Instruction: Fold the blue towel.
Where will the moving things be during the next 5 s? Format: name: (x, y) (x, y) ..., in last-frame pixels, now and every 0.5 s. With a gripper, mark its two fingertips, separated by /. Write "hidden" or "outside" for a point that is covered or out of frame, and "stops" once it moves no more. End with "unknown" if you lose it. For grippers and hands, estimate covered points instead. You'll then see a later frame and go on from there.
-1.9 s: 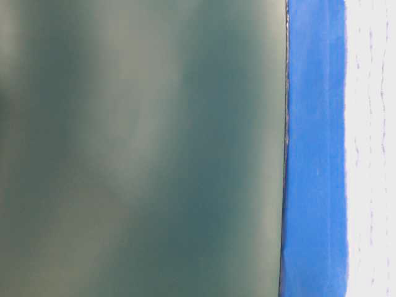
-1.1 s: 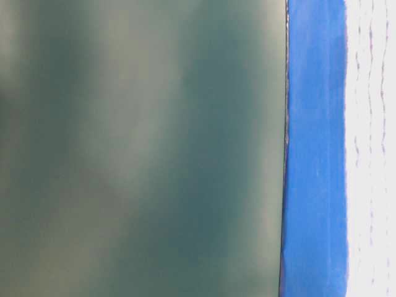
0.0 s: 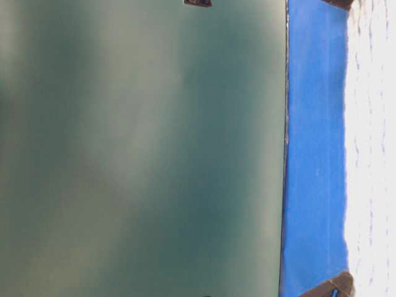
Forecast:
white towel with blue stripes: (372, 148) (372, 148) (370, 146) (367, 141) (364, 136) (363, 133) hidden hidden hidden hidden hidden
left gripper: (348, 273)/(353, 283) (346, 272)/(350, 278) (343, 274)/(347, 279) (339, 282)/(342, 286) (334, 290)/(338, 292) (331, 295)/(335, 296) outside outside outside outside outside

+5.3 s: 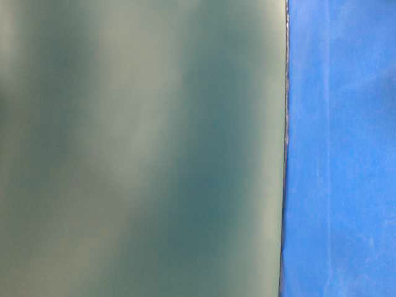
white towel with blue stripes: hidden hidden (384, 204) (369, 189) (344, 163) (320, 138) (319, 82) (324, 30) (335, 40) (347, 101) (351, 113)
left gripper: outside outside outside outside outside (262, 165)/(270, 173) outside outside outside (394, 110)/(395, 118) (392, 143)/(395, 151)
right gripper: outside outside outside outside outside (218, 64)/(222, 60) (217, 70)/(221, 66) (222, 77)/(225, 74) (242, 99)/(245, 96) (252, 142)/(255, 139) (241, 144)/(246, 140)

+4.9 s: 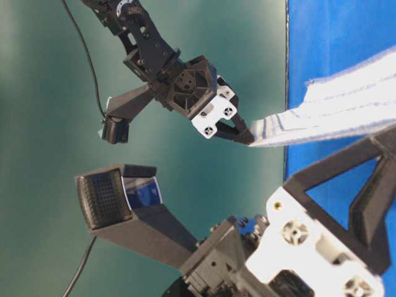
white towel with blue stripes: (350, 106) (355, 127) (355, 127) (355, 127) (355, 127) (355, 127) (355, 127) (355, 127) (353, 127) (347, 128) (351, 124)
left gripper: (395, 126)/(395, 133) (353, 190)/(364, 199) (201, 245)/(209, 251) (140, 275)/(147, 278) (168, 246)/(175, 250) (244, 185)/(250, 188) (306, 159)/(309, 163) (311, 160)/(313, 163) (306, 160)/(309, 163) (292, 159)/(295, 163) (309, 161)/(312, 165)
right gripper: (249, 144)/(253, 140) (213, 128)/(219, 125) (157, 61)/(162, 58) (146, 19)/(153, 14) (173, 31)/(179, 28) (245, 72)/(251, 68) (305, 90)/(310, 86) (311, 97)/(315, 93) (306, 97)/(310, 94) (292, 97)/(295, 94) (306, 85)/(310, 81)

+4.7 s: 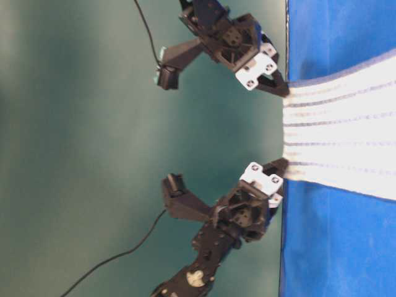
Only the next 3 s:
white towel with blue stripes: (344, 128) (355, 121) (366, 114) (374, 111) (372, 121) stops
left gripper: (285, 159)/(288, 163) (323, 161)/(326, 166) (360, 164)/(364, 169) (391, 169)/(395, 175) (395, 185)/(395, 197) (368, 198)/(369, 229) (224, 247)/(231, 261)
right gripper: (285, 97)/(288, 93) (318, 78)/(322, 73) (351, 59)/(356, 53) (380, 46)/(385, 38) (387, 51)/(394, 44) (355, 49)/(367, 40) (211, 24)/(220, 17)

